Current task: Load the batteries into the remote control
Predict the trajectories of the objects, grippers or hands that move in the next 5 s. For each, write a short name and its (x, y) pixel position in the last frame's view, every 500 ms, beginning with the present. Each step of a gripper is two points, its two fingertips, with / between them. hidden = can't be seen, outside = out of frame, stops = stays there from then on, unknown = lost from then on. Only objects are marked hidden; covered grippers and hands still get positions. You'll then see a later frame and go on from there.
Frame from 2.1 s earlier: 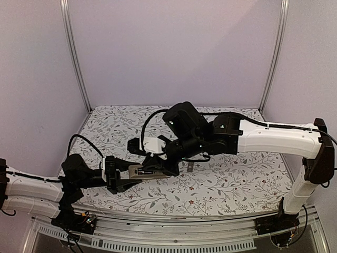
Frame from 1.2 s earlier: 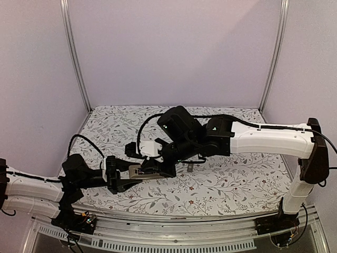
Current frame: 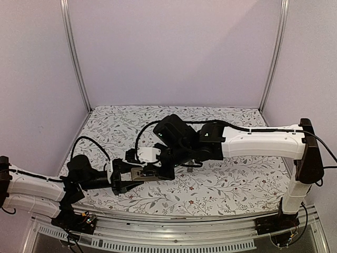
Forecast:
grey remote control: (152, 173) (152, 173) (152, 172) (151, 170) (149, 165) (148, 166) (149, 168) (157, 174) (167, 185) (169, 191) (169, 193)
black battery: (148, 174) (148, 174) (147, 173) (152, 175) (155, 198) (154, 213) (154, 218) stops
black battery: hidden hidden hidden hidden hidden (143, 166) (144, 167) (152, 173) (163, 184) (165, 190) (165, 192)
robot's left gripper: (141, 168)/(143, 181) (142, 169)/(144, 182) (141, 166)/(144, 179) (141, 166)/(143, 179) (139, 159)/(141, 172) (138, 163)/(141, 176) (137, 162)/(139, 175) (134, 157)/(139, 181) (124, 146)/(133, 171) (132, 160)/(136, 183) (140, 180)/(141, 201)
robot's right gripper: (145, 173)/(145, 171) (147, 173)/(147, 171) (138, 172)/(138, 168) (140, 171)/(140, 168) (131, 158)/(131, 150) (146, 173)/(147, 147) (148, 179)/(147, 162) (150, 180)/(149, 167) (172, 194)/(172, 183) (173, 199)/(174, 190) (172, 201)/(172, 187)

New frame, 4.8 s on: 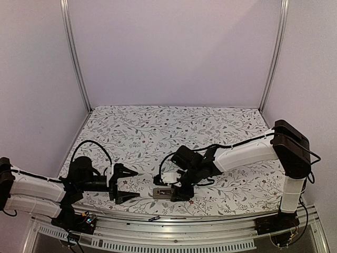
robot's left gripper: (138, 174)/(139, 195) (142, 181)/(144, 200) (147, 187)/(144, 205) (153, 187)/(152, 203) (156, 187)/(155, 201) (156, 191)/(155, 202) stops
robot's right gripper: (173, 200)/(173, 188) (171, 197)/(171, 182) (160, 182)/(163, 176) (163, 190)/(165, 186) (166, 196)/(168, 193) (166, 195)/(168, 191) (165, 195)/(167, 190) (164, 198)/(165, 194) (162, 201)/(164, 194) (160, 200)/(161, 196) (160, 201)/(162, 194)

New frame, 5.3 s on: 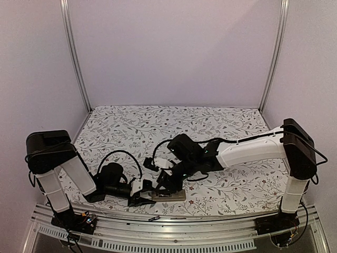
grey remote control: (168, 196) (166, 188) (165, 186) hidden hidden hidden hidden hidden (166, 192) (166, 192) hidden
robot's left gripper: (155, 191)/(155, 201) (151, 181)/(154, 190) (150, 181)/(154, 190) (150, 181)/(154, 191) (150, 182)/(154, 191) (150, 183)/(154, 192) (150, 183)/(153, 192) (152, 188)/(154, 198) (154, 184)/(155, 206) (149, 132)/(154, 156) (97, 118)/(110, 133)
robot's right gripper: (156, 191)/(158, 182) (157, 207)/(157, 198) (154, 216)/(151, 208) (156, 220)/(152, 215) (159, 219)/(155, 215) (152, 218)/(148, 214) (151, 219)/(149, 214) (151, 215)/(161, 202) (168, 183)/(190, 177) (157, 168)/(182, 175) (145, 215)/(170, 215)

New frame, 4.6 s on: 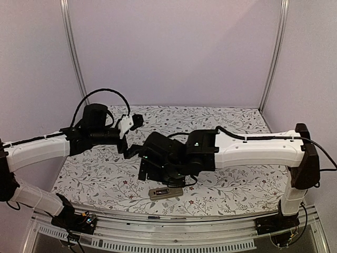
robot's left gripper: (141, 126)/(147, 148) (94, 120)/(107, 135) (100, 130)/(112, 144) (104, 133)/(116, 146) (105, 134)/(116, 147) (106, 134)/(117, 147) (109, 136)/(118, 150) (108, 143)/(118, 157) (106, 143)/(119, 152) (109, 140)/(122, 150) (109, 142)/(122, 150)
robot's right gripper: (142, 174)/(169, 180) (145, 215)/(169, 216) (146, 215)/(164, 217) (148, 215)/(163, 218) (147, 216)/(162, 218) (152, 217)/(161, 218) (154, 197)/(160, 197) (136, 203)/(162, 205) (136, 208)/(154, 211) (136, 218)/(154, 221) (139, 214)/(158, 217)

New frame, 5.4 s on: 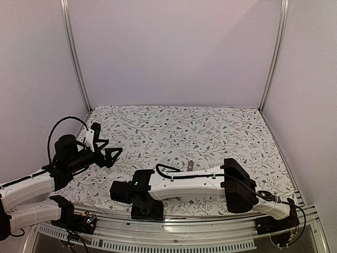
robot's left gripper: (108, 142)/(122, 150) (109, 142)/(122, 150) (109, 142)/(122, 150) (109, 143)/(122, 151) (109, 144)/(122, 152) (111, 145)/(123, 153) (133, 167)/(137, 183) (144, 192)/(146, 211) (146, 187)/(150, 205) (147, 186)/(149, 202) (151, 186)/(153, 201)
robot's right gripper: (142, 216)/(158, 218) (150, 218)/(162, 218) (151, 217)/(161, 218) (152, 217)/(162, 217) (150, 214)/(160, 214) (170, 191)/(180, 190) (201, 182)/(211, 182) (200, 182)/(208, 181) (192, 182)/(207, 182) (181, 167)/(195, 166) (165, 184)/(168, 176)

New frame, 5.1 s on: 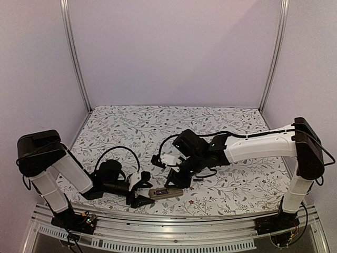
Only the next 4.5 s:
robot's left gripper: (152, 186)/(154, 201) (155, 190)/(155, 201) (154, 191)/(154, 201) (152, 191)/(152, 202) (149, 184)/(150, 199) (150, 188)/(150, 204) (150, 188)/(150, 203) (148, 188)/(147, 205) (151, 186)/(150, 203) (151, 186)/(151, 203)
robot's right gripper: (166, 186)/(168, 179) (162, 193)/(162, 187) (157, 200)/(156, 191) (159, 202)/(159, 192) (158, 205)/(157, 195) (158, 201)/(157, 195) (158, 201)/(157, 196) (157, 200)/(157, 195) (157, 200)/(157, 194) (157, 203)/(157, 193)

